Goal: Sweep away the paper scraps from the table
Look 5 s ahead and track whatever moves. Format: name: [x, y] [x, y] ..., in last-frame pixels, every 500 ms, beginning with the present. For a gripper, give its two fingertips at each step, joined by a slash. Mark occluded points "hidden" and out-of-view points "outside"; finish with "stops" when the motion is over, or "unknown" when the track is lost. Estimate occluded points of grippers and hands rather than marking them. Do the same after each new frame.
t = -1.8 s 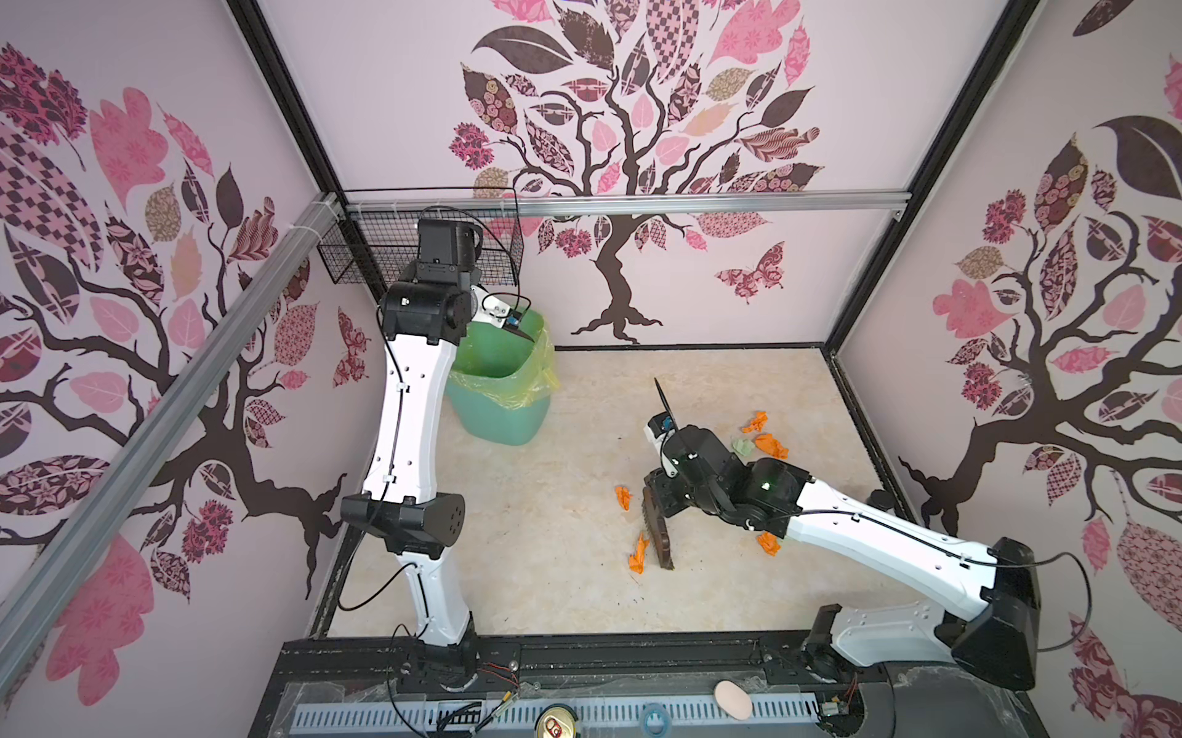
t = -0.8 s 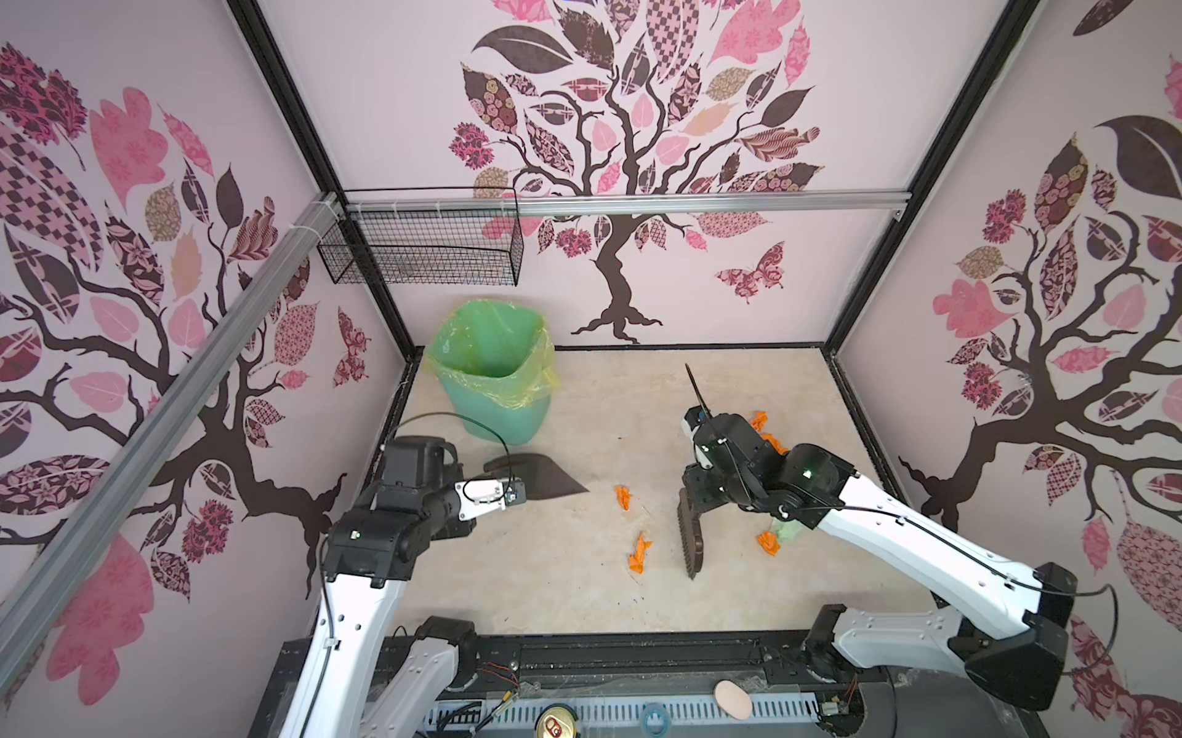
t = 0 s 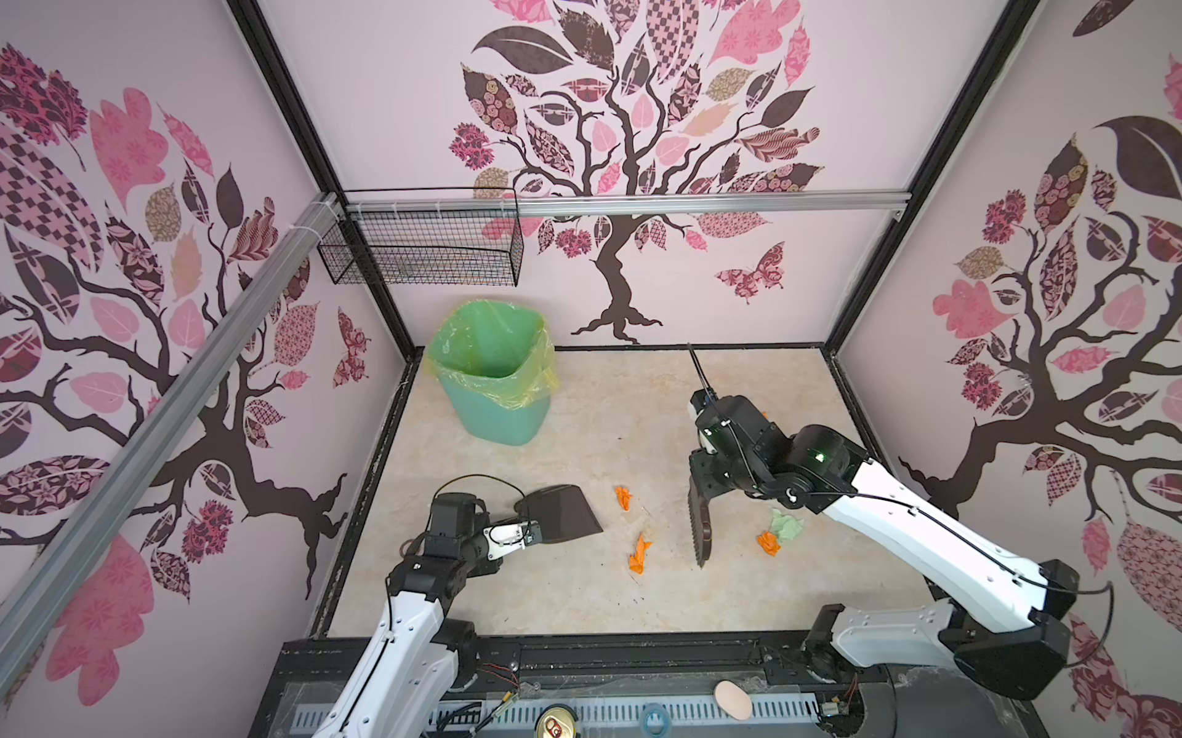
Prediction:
dark brown dustpan: [552, 517] [552, 546] stops
dark brown hand brush: [700, 511] [696, 513] [725, 480] [776, 410] [761, 415] [749, 444] [696, 487] [702, 500] [771, 474] [772, 483] [757, 502]
twisted orange paper scrap: hidden [754, 423] hidden [754, 423] [753, 425] [750, 437] hidden hidden [646, 485] stops
large orange paper scrap: hidden hidden hidden [770, 445] [769, 446] [754, 458] [710, 501] [684, 527] stops
small green paper scrap: hidden hidden hidden [742, 446] [741, 447] [737, 448] hidden hidden [645, 504] stops
robot's left gripper: [498, 529]/[499, 535] [498, 548]/[499, 569] [485, 466]/[489, 497] [490, 490]/[495, 520] [494, 500]/[499, 529] [493, 499]/[499, 528] [492, 499]/[499, 527] [491, 499]/[497, 528] [491, 501]/[497, 529] [493, 505]/[500, 533] [493, 510]/[499, 538]
robot's right gripper: [691, 466]/[705, 461] [686, 468]/[700, 463] [717, 415]/[732, 411] [754, 372]/[764, 364] [730, 393]/[736, 383] [712, 427]/[718, 416] [661, 489]/[663, 476] [678, 444]/[687, 431] [751, 443]/[762, 433] [754, 464]/[766, 458] [748, 479]/[760, 473]

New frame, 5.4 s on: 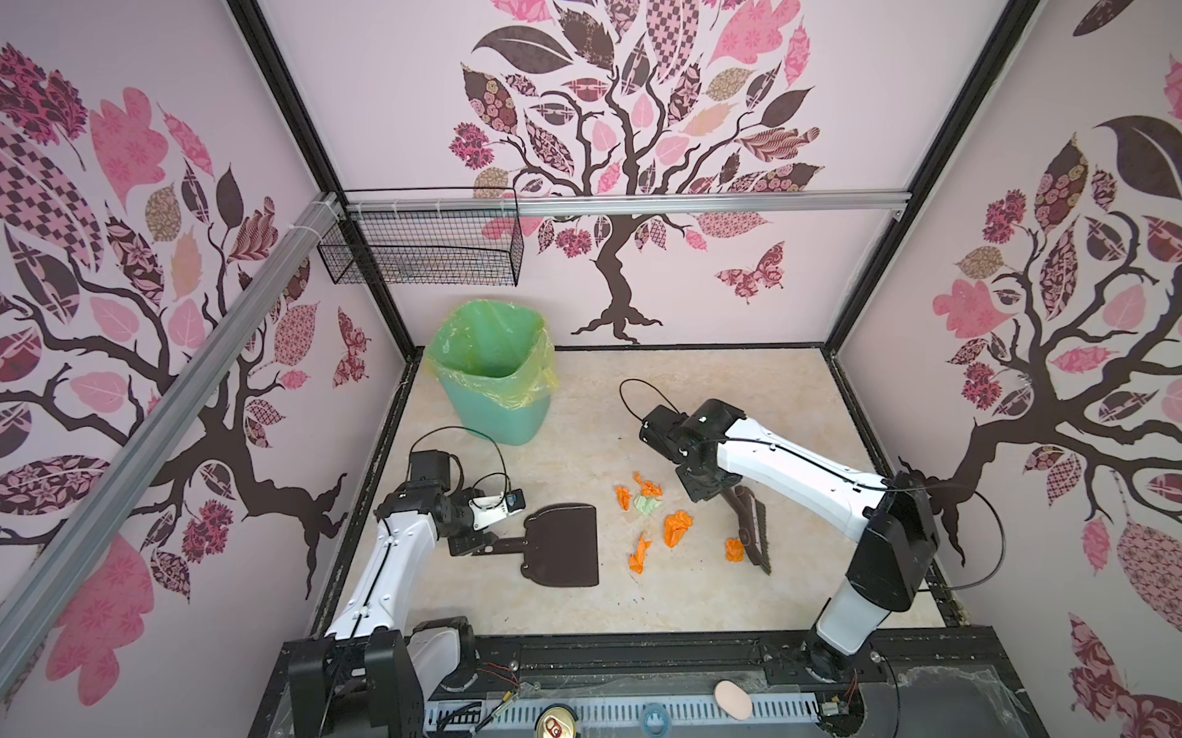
dark brown hand brush: [744, 517] [694, 498] [704, 498] [707, 500] [707, 502] [707, 491] [660, 414] [635, 429] [642, 463] [656, 476] [713, 403]
small orange paper scrap: [622, 496] [622, 496] [622, 496] [622, 496] [622, 496] [622, 496] [622, 496] [622, 496] [636, 507] [651, 522] [654, 526]
twisted orange paper scrap: [646, 485] [646, 485] [646, 485] [646, 485] [646, 485] [646, 485] [646, 485] [646, 485] [654, 493] [667, 502] [670, 504]
round orange paper scrap: [735, 548] [676, 542] [676, 542] [676, 542] [676, 542] [676, 542] [676, 542] [676, 542] [676, 542] [684, 549] [687, 552]
small green paper scrap: [645, 504] [645, 504] [645, 504] [645, 504] [645, 504] [645, 504] [645, 504] [645, 504] [655, 507] [671, 517] [676, 520]
large green paper scrap: hidden [683, 518] [685, 518] [685, 518] [685, 518] [685, 518] [685, 518] [685, 518] [690, 521] [702, 526] [706, 528]
robot's left gripper: [489, 511]/[495, 539] [487, 519]/[489, 549] [491, 539]/[488, 572] [499, 537]/[495, 568] [502, 536]/[501, 557] [498, 535]/[498, 549] [485, 520]/[484, 534] [484, 526]/[484, 540] [485, 527]/[484, 541] [492, 527]/[492, 541] [504, 529]/[503, 543]
robot's right gripper: [712, 484]/[725, 477] [674, 464]/[687, 458] [685, 464]/[699, 458] [690, 465]/[704, 460] [690, 468]/[704, 462] [691, 455]/[705, 449] [647, 389]/[659, 382] [637, 414]/[649, 415] [665, 434]/[676, 438] [684, 457]/[696, 460] [728, 365]/[745, 365]

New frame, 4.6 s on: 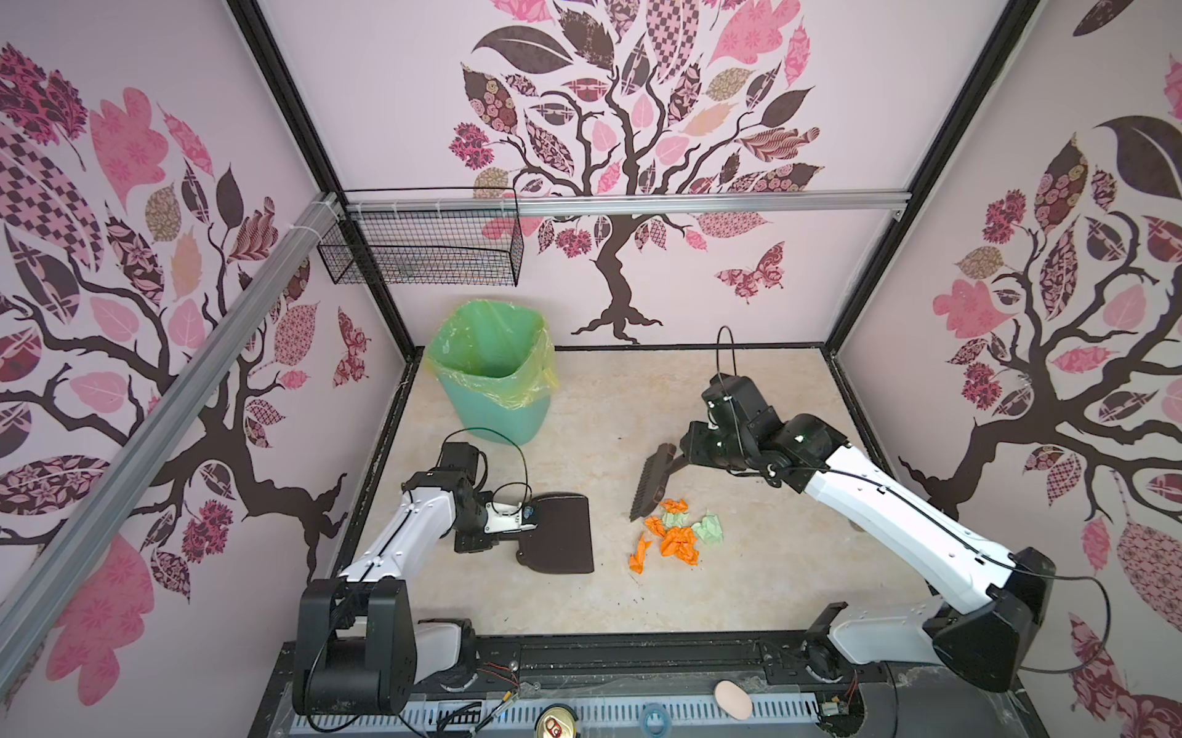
dark brown dustpan: [549, 533] [560, 538] [571, 536] [580, 533] [583, 532] [583, 531] [572, 530] [564, 538] stops
dark brown hand brush: [658, 476] [727, 418] [750, 503] [705, 509] [658, 506] [626, 505] [652, 510] [643, 546] [618, 558] [604, 557] [594, 547]
small orange paper scrap: [654, 526] [654, 526] [654, 526] [647, 525] [616, 520] [588, 516] [573, 512] [564, 519] [563, 520] [563, 520] hidden
long orange paper scrap: [639, 552] [639, 552] [639, 552] [634, 552] [610, 554] [588, 555] [576, 552] [568, 560] [567, 561] [563, 559] [557, 556]
twisted orange paper scrap: [670, 504] [670, 504] [670, 504] [664, 502] [631, 496] [603, 489] [596, 481] [595, 480] hidden [595, 480] [595, 480]
large orange paper scrap: [674, 539] [674, 539] [674, 539] [667, 542] [631, 556] [600, 568] [587, 565] [579, 573] [578, 574] [571, 572] [563, 568]
round orange paper scrap: [687, 552] [687, 552] [687, 552] [680, 552] [646, 554] [616, 554] [604, 549] [596, 556] [594, 557] [588, 555] [579, 548]
small green paper scrap: [676, 520] [676, 520] [676, 520] [667, 518] [629, 508] [596, 500] [582, 498] [575, 505] [574, 506] hidden hidden
large green paper scrap: [706, 528] [706, 528] [704, 528] [691, 527] [645, 523] [605, 520] [591, 520] [583, 528] [582, 530] hidden hidden
robot's left gripper: [495, 528]/[495, 542] [508, 531]/[507, 545] [520, 531]/[519, 545] [527, 527]/[527, 541] [530, 527]/[530, 541] [531, 528]/[531, 542] [518, 527]/[518, 540] [509, 537]/[509, 551] stops
robot's right gripper: [682, 441]/[695, 443] [730, 414]/[745, 411] [731, 473]/[745, 467] [683, 479]/[696, 472] [638, 473]/[651, 467] [604, 463]/[618, 456] [636, 472]/[650, 466] [639, 509]/[654, 506] [625, 515]/[641, 516] [617, 520]/[633, 523] [608, 501]/[623, 505]

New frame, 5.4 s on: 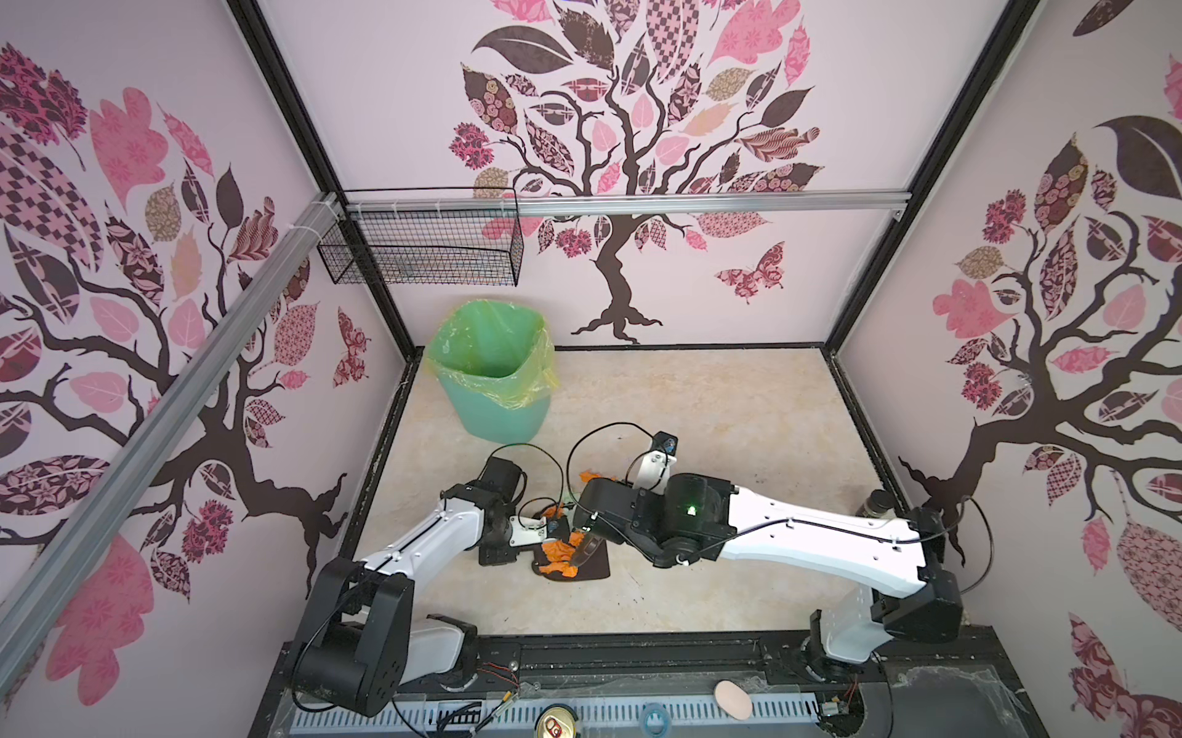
dark brown dustpan: [563, 539] [567, 534] [567, 535] [566, 533] [564, 529] [558, 516] [549, 498] [541, 472] [531, 440] [520, 406] [500, 378]
dark brown hand brush: [597, 537] [615, 525] [619, 504] [606, 503] [616, 488] [631, 485] [650, 488] [656, 494] [657, 499] [658, 504] [649, 508]
small orange paper scrap: [552, 515] [555, 508] [556, 509] [555, 507] [553, 502] [545, 488] [534, 469] [524, 441] [515, 410] [504, 379] [484, 353]
long orange paper scrap: [554, 553] [557, 545] [558, 546] [561, 541] [563, 535] [557, 520] [548, 501] [539, 474] [529, 442] [517, 408] [495, 381]
large orange paper scrap: [561, 563] [573, 556] [574, 550] [576, 552] [580, 545] [577, 529] [571, 509] [563, 483] [555, 452] [545, 419] [526, 391]
round orange paper scrap: [576, 541] [581, 536] [585, 537] [580, 536] [583, 530] [577, 514] [568, 494] [560, 467] [550, 435] [540, 403] [518, 377]
small green paper scrap: [569, 504] [574, 496] [573, 494] [569, 491] [566, 487] hidden hidden hidden hidden [549, 472] [549, 472]
large green paper scrap: hidden [582, 511] [582, 511] [579, 505] [578, 500] [574, 485] [567, 464] [560, 435] [551, 405] [542, 373] [520, 349]
robot's left gripper: [510, 540]/[510, 554] [512, 535]/[512, 549] [512, 537]/[512, 551] [513, 536]/[513, 550] [511, 534]/[512, 548] [506, 525]/[507, 539] [487, 508]/[489, 522] [475, 478]/[477, 493] [463, 447]/[466, 462] [447, 413]/[449, 428] [427, 384]/[430, 398]
robot's right gripper: [620, 494]/[635, 499] [646, 492]/[661, 497] [641, 479]/[656, 483] [629, 488]/[643, 491] [647, 469]/[660, 472] [687, 464]/[701, 468] [694, 465]/[708, 470] [692, 470]/[706, 474] [690, 473]/[704, 477] stops

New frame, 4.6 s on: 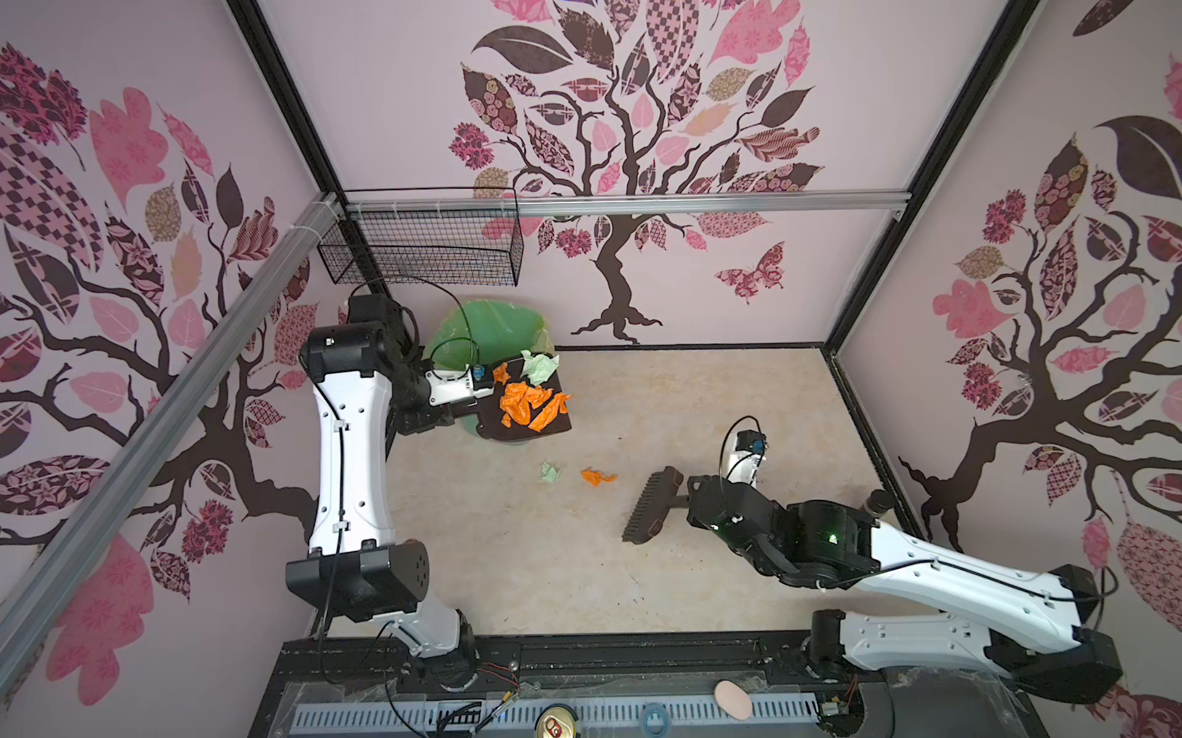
dark brown dustpan: [517, 400] [498, 374] [485, 355] [474, 344] [476, 343] [465, 325] [458, 319] [458, 315] [460, 316] [457, 317] [456, 347]
dark brown hand brush: [658, 504] [648, 509] [642, 516] [638, 517] [635, 531] [632, 533] [632, 533] [632, 533] [632, 533] [633, 533] [637, 524]
small orange paper scrap: [500, 373] [481, 350] [470, 332] [458, 324] [464, 319] [458, 301] [447, 336] [449, 335] [480, 352] hidden hidden
long orange paper scrap: [513, 402] [492, 378] [481, 357] [469, 348] [473, 349] [465, 336] [473, 325] hidden hidden hidden hidden
large orange paper scrap: [543, 413] [523, 387] [510, 366] [497, 355] [500, 360] [502, 354] [478, 341] hidden hidden hidden hidden
round orange paper scrap: [537, 397] [515, 374] [502, 352] [488, 341] [491, 343] [493, 341] [486, 336] hidden hidden hidden hidden
large green paper scrap: [539, 367] [517, 346] [504, 327] [490, 318] [500, 321] [506, 319] hidden hidden hidden hidden hidden
robot's left gripper: [444, 406]/[446, 420] [425, 383]/[428, 396] [416, 365]/[420, 378] [400, 354]/[404, 366] [404, 337]/[405, 350] [394, 314]/[396, 328] [389, 297]/[388, 311] [391, 284]/[389, 298] [396, 286]/[394, 300] [388, 290]/[386, 304] [368, 334]/[372, 350]
robot's right gripper: [689, 479]/[703, 483] [683, 482]/[696, 485] [669, 489]/[683, 491] stops

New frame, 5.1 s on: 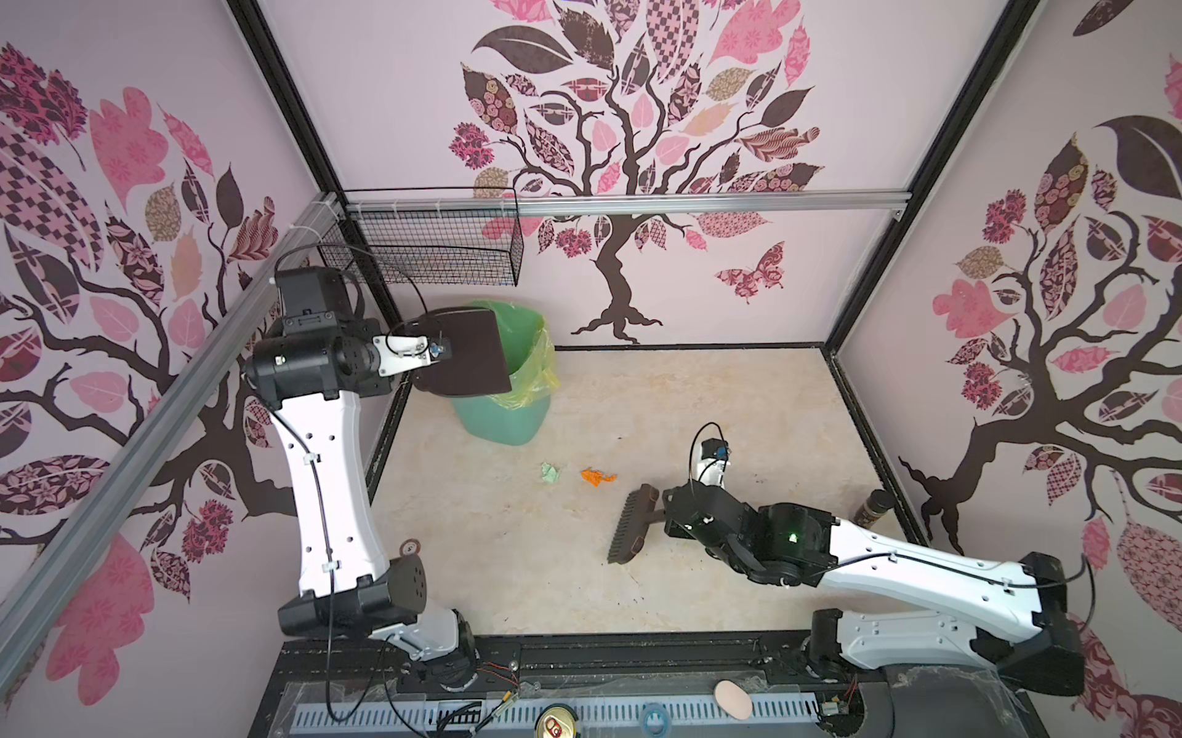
dark brown dustpan: [456, 352] [474, 456] [490, 475] [506, 487] [511, 494] [539, 500] [546, 493] [546, 511] [545, 528] stops
dark brown hand brush: [637, 522] [590, 458] [576, 455] [565, 457] [597, 469] [621, 452] [686, 443] [682, 453] [674, 464] [676, 472] [679, 474]
twisted orange paper scrap: [597, 476] [597, 476] [597, 476] [597, 476] [615, 481] [638, 480] stops
small green paper scrap: [549, 472] [549, 472] hidden hidden hidden [621, 489] stops
robot's left gripper: [372, 352]/[375, 368] [396, 475]/[400, 489] [428, 508]/[431, 522] [446, 506]/[450, 519] [448, 504]/[451, 517] [483, 499]/[483, 511] [496, 486]/[496, 495] [495, 505]/[494, 514] [495, 510]/[493, 528] [482, 495]/[479, 516] [493, 522]/[490, 535]
robot's right gripper: [664, 493]/[678, 495] [619, 424]/[633, 425] [561, 410]/[574, 411] [567, 428]/[580, 429] [612, 437]/[625, 437] [636, 416]/[650, 416] [677, 400]/[692, 397] [669, 424]/[682, 420] [664, 424]/[677, 420] [666, 433]/[679, 429] [672, 435]/[685, 431]

